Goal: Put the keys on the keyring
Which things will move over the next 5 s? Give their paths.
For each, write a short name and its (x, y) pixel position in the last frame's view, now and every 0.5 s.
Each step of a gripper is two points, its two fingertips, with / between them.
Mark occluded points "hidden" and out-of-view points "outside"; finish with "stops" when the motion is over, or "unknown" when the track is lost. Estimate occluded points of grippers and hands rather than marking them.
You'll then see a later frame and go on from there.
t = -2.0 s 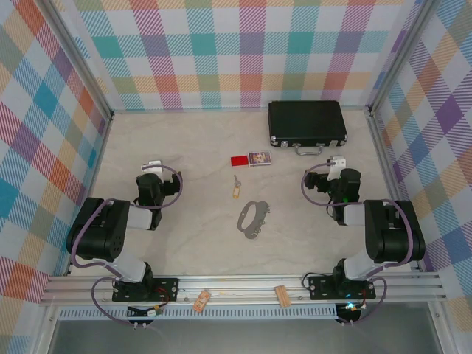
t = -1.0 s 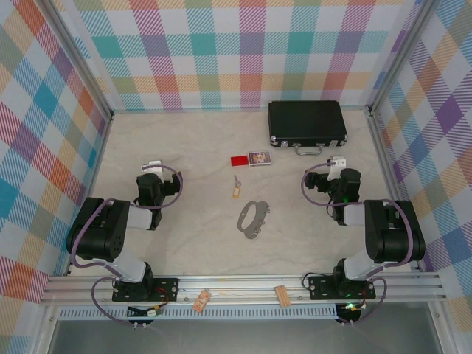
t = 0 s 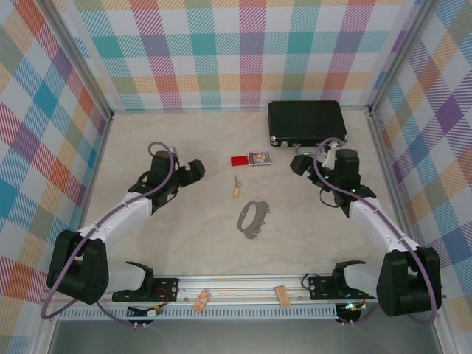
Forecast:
grey metal keyring plate: (254, 219) (254, 219) (254, 219) (254, 219) (254, 219) (254, 219) (254, 218) (257, 211) (262, 196) (256, 190) (249, 191)
robot's left gripper: (177, 176)/(199, 167) (208, 195)/(231, 193) (214, 200)/(237, 200) (215, 200)/(237, 200) (214, 200)/(236, 200) (214, 199)/(236, 199) (214, 199)/(236, 199) (215, 197)/(237, 197) (223, 185)/(242, 188) (234, 172)/(246, 177) (241, 172)/(245, 175)
robot's right gripper: (293, 161)/(310, 170) (273, 186)/(289, 188) (267, 203)/(275, 203) (266, 201)/(272, 201) (266, 206)/(271, 206) (267, 208)/(271, 208) (269, 211)/(271, 211) (270, 202)/(270, 202) (266, 183)/(266, 183) (255, 176)/(255, 176) (251, 179)/(251, 179)

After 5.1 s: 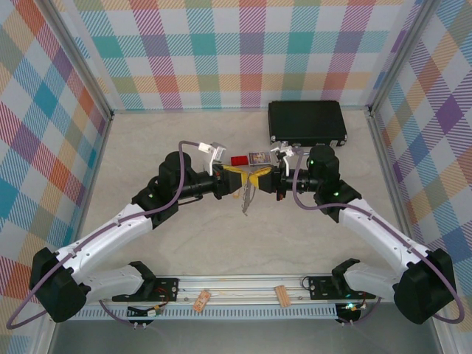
grey metal keyring plate: (248, 191) (248, 190) (249, 189) (249, 187) (248, 188) (252, 190) (242, 184) (223, 171) (214, 166) (242, 184) (249, 188)
robot's left gripper: (243, 172)/(246, 175) (246, 174)/(246, 175) (246, 175)/(246, 175) (242, 170)/(242, 170) (245, 171)/(245, 171) (249, 173)/(250, 173) (245, 166)/(245, 166) (212, 154)/(212, 154) (207, 153)/(207, 153) (236, 171)/(237, 171) (247, 171)/(247, 171)
robot's right gripper: (251, 178)/(251, 178) (250, 178)/(250, 178) (251, 177)/(253, 172) (266, 170)/(272, 164) (265, 171)/(270, 166) (261, 174)/(265, 169) (263, 176)/(267, 170) (264, 181)/(269, 175) (264, 181)/(269, 176) (266, 181)/(270, 176) (262, 179)/(266, 174)

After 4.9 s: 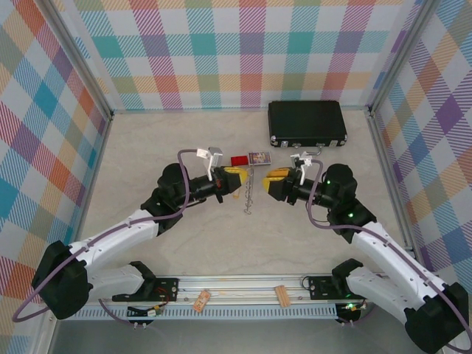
grey metal keyring plate: (249, 189) (249, 187) (248, 184) (248, 185) (242, 183) (241, 177) (242, 179) (244, 183) (247, 188) (251, 194) (251, 195)
robot's left gripper: (246, 173)/(246, 173) (246, 167)/(246, 167) (244, 168)/(244, 168) (245, 168)/(245, 168) (238, 172)/(238, 172) (241, 168)/(241, 168) (242, 169)/(242, 169) (242, 170)/(242, 170) (248, 180)/(249, 180) (245, 180)/(245, 181) (248, 184)/(248, 184)
robot's right gripper: (263, 180)/(267, 175) (262, 178)/(267, 173) (262, 178)/(267, 173) (262, 178)/(266, 173) (266, 179)/(272, 173) (267, 179)/(273, 174) (267, 180)/(274, 175) (267, 181)/(274, 175) (265, 180)/(271, 175) (259, 185)/(262, 180) (254, 185)/(256, 182)

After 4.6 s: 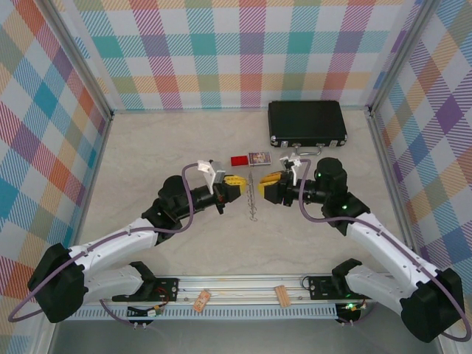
robot's left gripper: (245, 181)/(245, 181) (248, 184)/(248, 184) (246, 180)/(248, 183) (239, 171)/(243, 177) (240, 176)/(243, 182) (240, 177)/(242, 182) (241, 176)/(243, 182) (244, 174)/(246, 179) (244, 170)/(245, 174) (247, 169)/(248, 173) (249, 171)/(250, 174)
robot's right gripper: (258, 187)/(261, 182) (254, 185)/(255, 182) (254, 185)/(254, 185) (255, 184)/(255, 184) (253, 181)/(253, 181) (254, 185)/(254, 185) (254, 185)/(254, 185) (254, 184)/(254, 184) (254, 175)/(254, 175) stops

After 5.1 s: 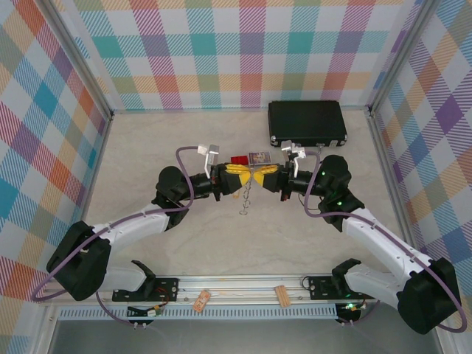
grey metal keyring plate: (247, 190) (247, 191) (248, 192) (244, 190) (239, 186) (235, 181) (215, 182) (203, 183) (202, 184) (201, 186) (199, 187)
robot's left gripper: (250, 171)/(250, 174) (251, 172)/(251, 174) (249, 176)/(249, 176) (245, 172)/(245, 172) (235, 167)/(235, 167) (230, 166)/(230, 166) (213, 166)/(214, 166) (196, 173)/(196, 173) stops
robot's right gripper: (254, 175)/(254, 175) (254, 176)/(254, 176) (256, 184)/(260, 173) (267, 185)/(283, 171) (267, 183)/(284, 171) (266, 183)/(283, 171) (258, 178)/(270, 175) (238, 174)/(246, 174) (233, 185)/(238, 185) (236, 185)/(240, 185) (238, 184)/(238, 184)

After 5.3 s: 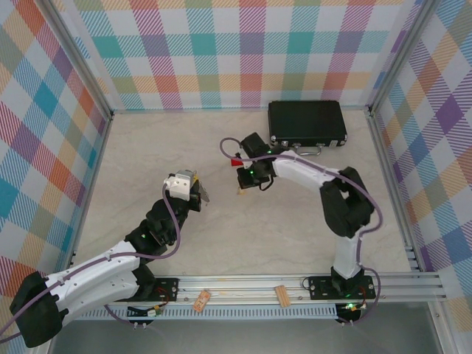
key with yellow tag: (241, 185) (243, 184) (246, 184) (251, 188) (255, 191) (257, 193) (266, 209) stops
robot's right gripper: (242, 184)/(242, 184) (242, 181)/(242, 181) (243, 178)/(243, 178) (252, 187)/(252, 187) (256, 187)/(256, 187) (258, 192)/(258, 192) (267, 206)/(267, 206) (268, 208)/(268, 208) (263, 204)/(270, 202) (264, 206)/(271, 203) (265, 209)/(270, 206)

